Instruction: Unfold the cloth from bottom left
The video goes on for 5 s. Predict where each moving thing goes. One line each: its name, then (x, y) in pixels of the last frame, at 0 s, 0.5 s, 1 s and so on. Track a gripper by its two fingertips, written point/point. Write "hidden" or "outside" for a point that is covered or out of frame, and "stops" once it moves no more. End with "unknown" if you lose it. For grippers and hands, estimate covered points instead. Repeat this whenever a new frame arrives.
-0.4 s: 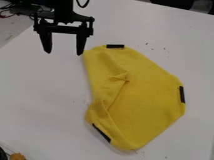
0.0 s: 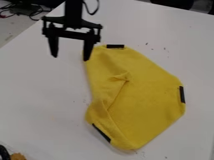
yellow cloth: (131, 95) (131, 95) (131, 95) (131, 95) (131, 95) (131, 95) (131, 95) (131, 95) (129, 96) (125, 97) (121, 98)
black robot gripper: (55, 57)/(85, 61) (74, 64)/(101, 68) (93, 70)/(117, 75) (100, 76)/(121, 81) (101, 80)/(121, 84) (104, 81)/(125, 85) (110, 86)/(121, 88) (112, 78)/(117, 79) (97, 76)/(102, 76) (77, 80)/(82, 80) (64, 88)/(72, 87)

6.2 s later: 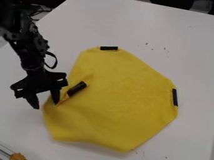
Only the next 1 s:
black robot gripper: (37, 109)/(56, 104) (37, 83)/(66, 81) (50, 58)/(79, 59)

